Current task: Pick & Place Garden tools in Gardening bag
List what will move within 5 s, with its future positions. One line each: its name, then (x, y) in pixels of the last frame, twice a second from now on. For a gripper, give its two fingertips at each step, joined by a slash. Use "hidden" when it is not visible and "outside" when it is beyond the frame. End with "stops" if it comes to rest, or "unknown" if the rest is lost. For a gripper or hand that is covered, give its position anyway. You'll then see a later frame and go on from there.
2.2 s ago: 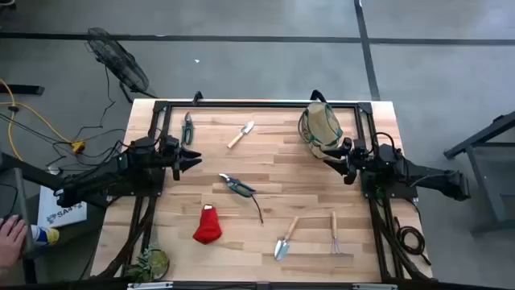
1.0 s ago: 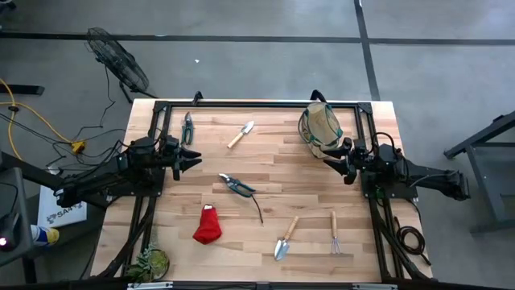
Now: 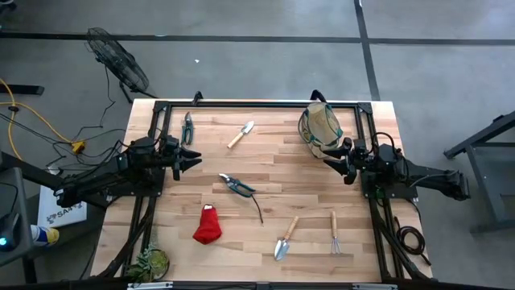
robot's left gripper: (201, 156)/(202, 161) (201, 152)/(202, 157) (201, 149)/(202, 153) (200, 148)/(201, 151) (201, 149)/(202, 153) (198, 152)/(198, 155) (194, 164)/(199, 165) (193, 188)/(203, 189) (201, 207)/(213, 206) (204, 218)/(216, 217) (204, 222)/(216, 222)

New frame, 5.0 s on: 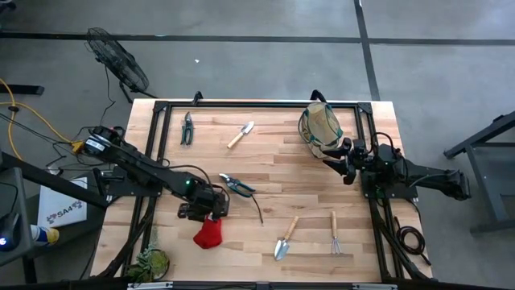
red glove: (209, 230) (211, 231) (228, 229) (257, 213) (265, 188) (274, 162) (272, 154) (271, 146) (271, 144) (272, 146) (276, 146)
robot's left gripper: (204, 222)/(216, 222) (212, 224)/(214, 224) (233, 221)/(233, 221) (258, 205)/(259, 205) (272, 178)/(272, 178) (275, 154)/(276, 154) (274, 139)/(274, 140) (274, 137)/(274, 138) (274, 141)/(274, 141) (274, 142)/(274, 143) (274, 140)/(274, 146)
robot's right gripper: (323, 160)/(323, 153) (323, 160)/(323, 153) (323, 160)/(323, 153) (324, 161)/(322, 156) (326, 162)/(322, 159) (319, 156)/(318, 150) (294, 155)/(295, 146) (276, 158)/(279, 145) (272, 151)/(277, 139) (273, 150)/(275, 146) (274, 150)/(274, 149)

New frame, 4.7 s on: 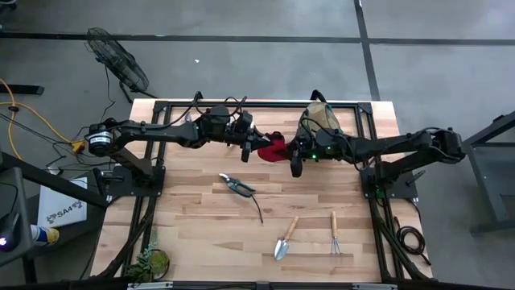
red glove: (273, 147) (279, 145) (289, 140) (302, 132) (315, 125) (322, 123) (323, 125) (323, 126) (323, 128) stops
robot's left gripper: (274, 142)/(274, 143) (273, 137)/(273, 147) (251, 118)/(253, 127) (246, 116)/(249, 126) (244, 121)/(247, 130) (244, 122)/(246, 130) (243, 123)/(246, 132) (242, 124)/(245, 133) (242, 124)/(245, 133) (241, 127)/(244, 135) (236, 135)/(238, 144)
robot's right gripper: (273, 150)/(274, 149) (276, 149)/(276, 149) (298, 134)/(298, 134) (321, 117)/(322, 117) (323, 125)/(324, 124) (328, 127)/(329, 127) (327, 128)/(328, 128) (324, 129)/(331, 128) (323, 130)/(332, 128) (326, 126)/(336, 124) (325, 135)/(334, 132)

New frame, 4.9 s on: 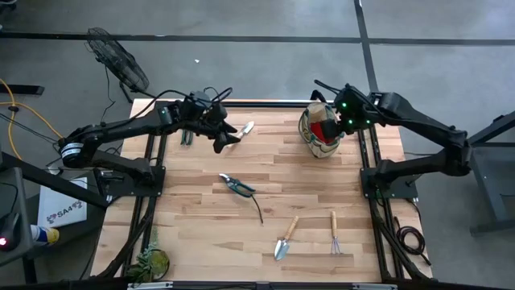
robot's left gripper: (237, 132)/(240, 140) (236, 151)/(234, 162) (237, 174)/(231, 186) (244, 189)/(238, 200) (244, 189)/(239, 200) (245, 190)/(240, 199) (243, 193)/(241, 197) (241, 194)/(239, 198) (240, 196)/(239, 198) (245, 197)/(244, 199) (248, 197)/(248, 199)
robot's right gripper: (326, 133)/(335, 130) (323, 142)/(331, 138) (319, 148)/(326, 143) (315, 151)/(322, 144) (314, 150)/(321, 144) stops

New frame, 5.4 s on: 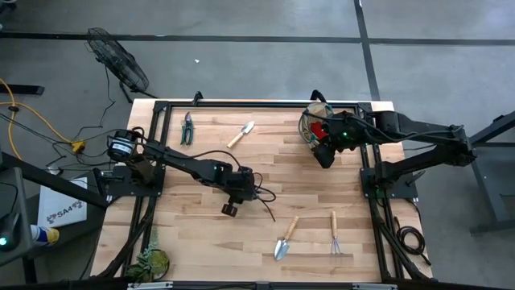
green pruning shears with strap: (244, 188) (244, 188) (244, 188) (245, 188) (245, 188) (246, 189) (248, 189) (252, 190) (256, 191) (258, 188) (262, 187)
robot's left gripper: (249, 197)/(248, 200) (249, 197)/(248, 199) (249, 197)/(248, 199) (249, 197)/(249, 199) (250, 197)/(249, 199) (252, 197)/(252, 199) (253, 198)/(253, 201) (260, 199)/(259, 202) (262, 199)/(262, 202) (265, 196)/(264, 199) (270, 193)/(270, 196)
robot's right gripper: (312, 150)/(317, 142) (306, 156)/(311, 148) (300, 167)/(303, 158) (296, 173)/(299, 165) (303, 170)/(306, 162) (312, 167)/(313, 159) (314, 166)/(315, 159) (315, 168)/(316, 160) (315, 169)/(316, 161) (316, 171)/(317, 163) (316, 174)/(317, 166)

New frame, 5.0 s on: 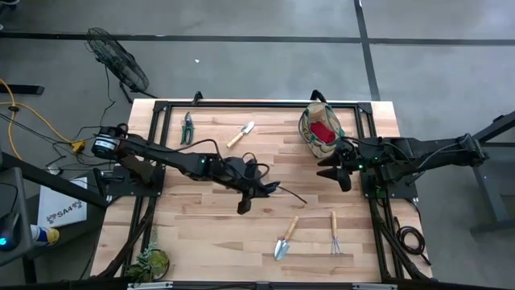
green pruning shears with strap: (262, 187) (267, 184) (271, 181) (273, 175) (274, 170) (275, 167) (276, 167) (280, 169) (288, 170) (294, 162) (316, 148)
robot's left gripper: (270, 193)/(270, 196) (275, 189)/(275, 192) (280, 185)/(280, 188) (283, 172)/(282, 175) (283, 170)/(283, 173) (283, 168)/(283, 171) (283, 168)/(283, 171) (283, 170)/(282, 173) (283, 167)/(282, 179) stops
robot's right gripper: (316, 174)/(317, 166) (317, 175)/(317, 167) (315, 175)/(313, 166) (312, 175)/(306, 163) (298, 167)/(295, 154) (299, 165)/(295, 152) (297, 158)/(297, 156) (296, 156)/(296, 156) (296, 155)/(296, 154) (306, 147)/(306, 147) (323, 137)/(323, 137)

